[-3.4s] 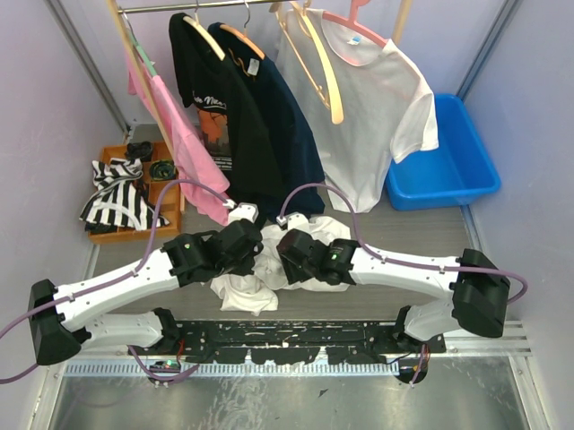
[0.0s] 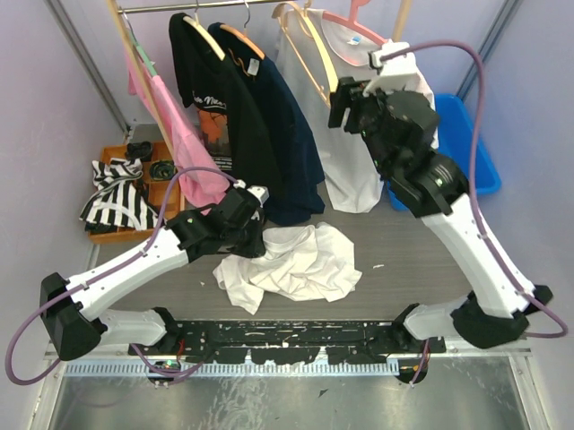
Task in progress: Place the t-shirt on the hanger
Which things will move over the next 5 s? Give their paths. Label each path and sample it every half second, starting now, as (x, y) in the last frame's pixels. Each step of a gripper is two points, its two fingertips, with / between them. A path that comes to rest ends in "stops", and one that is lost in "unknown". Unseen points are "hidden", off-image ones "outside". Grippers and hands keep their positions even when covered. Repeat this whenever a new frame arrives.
peach plastic hanger: (313, 51) (311, 49) (309, 47) (313, 47) (315, 45) (310, 41) (301, 40) (309, 46) (316, 54) (348, 86) (365, 160)
robot's left gripper: (262, 251)/(262, 251) (263, 251)/(263, 251) (262, 250)/(262, 250) (261, 250)/(261, 250) (259, 250)/(259, 250) (256, 250)/(256, 250) (253, 250)/(253, 250) (252, 250)/(252, 250) (251, 250)/(251, 250) (250, 250)/(251, 250) (247, 246)/(247, 246)
robot's right gripper: (334, 94)/(367, 91) (334, 68)/(362, 65) (315, 72)/(335, 69) (319, 72)/(326, 70) (319, 70)/(326, 69) (311, 60)/(317, 59) (303, 57)/(308, 56) (311, 56)/(316, 56) (321, 66)/(327, 66) (348, 102)/(354, 101) (383, 182)/(389, 179)

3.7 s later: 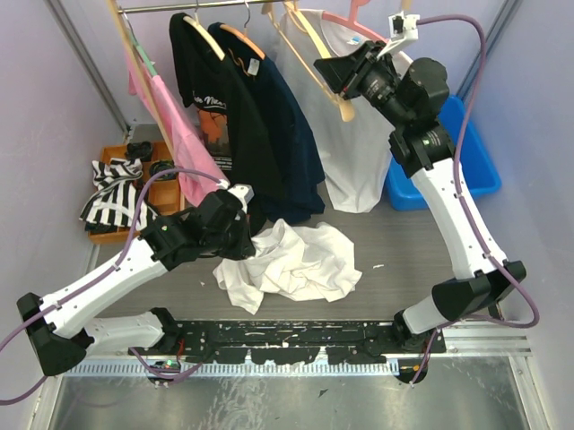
crumpled white t-shirt: (289, 263) (289, 263) (288, 263) (287, 264) (286, 264) (285, 263) (285, 263) (284, 263) (284, 263) (274, 253) (278, 258)
peach plastic hanger: (312, 49) (320, 58) (372, 110) (359, 202) (335, 253) (322, 258) (317, 246) (318, 251) (325, 267) stops
robot's left gripper: (252, 250)/(252, 250) (251, 250)/(251, 250) (249, 248)/(249, 248) (244, 248)/(244, 248) (244, 248)/(244, 248) (243, 249)/(243, 249) (240, 246)/(240, 246) (238, 247)/(238, 247) (238, 244)/(238, 244) (237, 205)/(237, 206) (249, 205)/(250, 205)
robot's right gripper: (317, 62)/(322, 61) (326, 75)/(331, 74) (377, 133)/(384, 131) (373, 222)/(378, 220) (365, 271)/(367, 268) (352, 270)/(354, 267) (347, 254)/(349, 252) (346, 257)/(348, 255) (350, 275)/(352, 274) (353, 285)/(354, 283) (353, 287)/(355, 285)

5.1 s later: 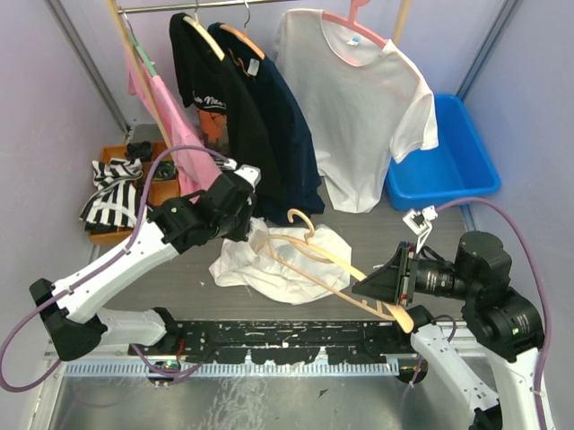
crumpled white t-shirt: (279, 260) (280, 261) (280, 262) (280, 261) (279, 261) (278, 259) (265, 251) (259, 248) (257, 247) (255, 249) (253, 253)
peach plastic hanger: (326, 268) (314, 259) (311, 248) (308, 250) (307, 255) (307, 257) (306, 239) (302, 230) (299, 226) (294, 225) (287, 234)
robot's left gripper: (246, 227)/(246, 227) (240, 240)/(241, 240) (240, 244)/(240, 244) (237, 241)/(237, 241) (237, 234)/(237, 234) (239, 220)/(239, 220) (239, 193)/(239, 193) (246, 195)/(246, 195) (253, 196)/(254, 196) (255, 196)/(256, 196) (253, 199)/(260, 202)
robot's right gripper: (352, 285)/(354, 283) (341, 273)/(343, 272) (338, 262)/(339, 261) (335, 265)/(336, 265) (335, 270)/(336, 269) (335, 273)/(336, 272) (336, 257)/(336, 256) (331, 239)/(331, 238) (329, 235)/(329, 233) (322, 235)/(322, 234) (304, 250)/(303, 249)

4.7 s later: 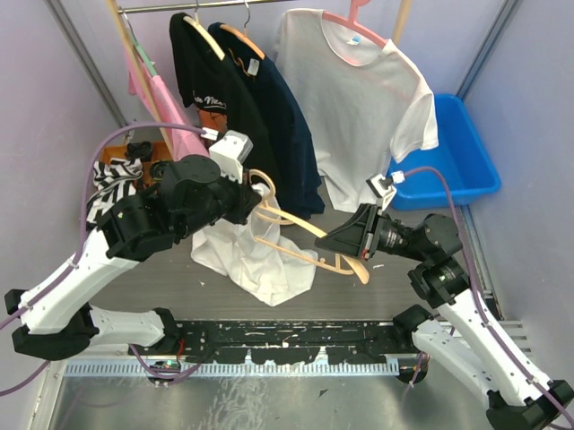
crumpled white t-shirt: (254, 249) (253, 254) (252, 260) (251, 255) (251, 255) (251, 255) (251, 255) (246, 255) (235, 253) (216, 236) (224, 216)
peach plastic hanger: (291, 229) (285, 236) (280, 243) (278, 248) (278, 249) (278, 249) (278, 249) (276, 245) (271, 238) (267, 224) (274, 216)
robot's left gripper: (258, 196)/(259, 196) (250, 202)/(257, 205) (249, 217)/(258, 221) (216, 226)/(230, 229) (206, 232)/(230, 233) (208, 223)/(225, 221) (222, 216)/(222, 216) (229, 210)/(229, 210) (242, 210)/(242, 210) (250, 207)/(250, 207) (255, 203)/(255, 203)
robot's right gripper: (315, 240)/(314, 240) (304, 249)/(303, 248) (299, 255)/(299, 254) (298, 265)/(298, 265) (299, 265)/(298, 264) (298, 265)/(298, 264) (299, 264)/(298, 263) (296, 262)/(296, 261) (291, 253)/(290, 252) (290, 240)/(289, 237) (300, 238)/(299, 234)

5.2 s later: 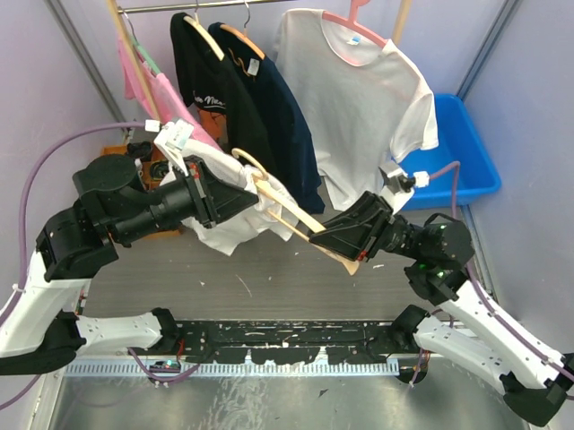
crumpled white t-shirt: (229, 199) (237, 201) (227, 205) (217, 225) (215, 230) (215, 231) (216, 232) (217, 233) (217, 234) (221, 233) (233, 232)
peach plastic hanger: (281, 211) (285, 214) (278, 218) (271, 226) (270, 230) (269, 230) (269, 231) (269, 231) (269, 227) (269, 214) (280, 199)
robot's left gripper: (257, 196)/(257, 196) (268, 206)/(268, 206) (279, 227)/(279, 227) (282, 237)/(286, 240) (255, 233)/(265, 240) (212, 209)/(233, 220) (206, 208)/(231, 215) (209, 204)/(232, 209) (216, 201)/(216, 201) (214, 205)/(214, 205) (225, 211)/(225, 211)
robot's right gripper: (311, 234)/(309, 229) (316, 236)/(314, 230) (301, 236)/(300, 231) (299, 241)/(298, 238) (299, 247)/(298, 244) (299, 247)/(297, 244) (298, 248)/(296, 245) (298, 248)/(296, 245) (299, 245)/(297, 242) (296, 225)/(297, 223) (308, 206)/(311, 205)

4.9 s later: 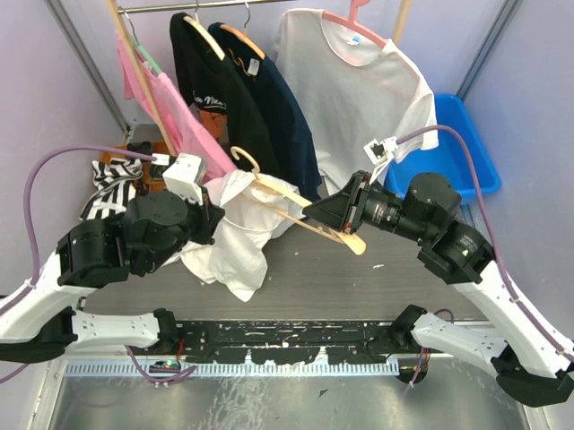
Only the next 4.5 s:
crumpled white t-shirt: (231, 232) (247, 229) (264, 206) (257, 211) (241, 241) (232, 243) stops
peach plastic hanger: (279, 200) (290, 195) (306, 188) (301, 215) (286, 246) (281, 253) (282, 249) (278, 249) (274, 247) (271, 246)
robot's left gripper: (222, 209)/(222, 209) (253, 221)/(253, 221) (298, 220)/(298, 220) (349, 241)/(349, 241) (328, 286)/(331, 289) (298, 266)/(306, 273) (214, 234)/(236, 244) (199, 230)/(224, 232) (206, 223)/(216, 222) (203, 228)/(219, 226)
robot's right gripper: (305, 207)/(308, 206) (320, 204)/(325, 202) (325, 184)/(329, 181) (332, 219)/(334, 215) (313, 260)/(313, 258) (313, 265)/(312, 263) (314, 264)/(313, 262) (307, 263)/(306, 262) (304, 263)/(303, 261) (302, 262)/(301, 261)

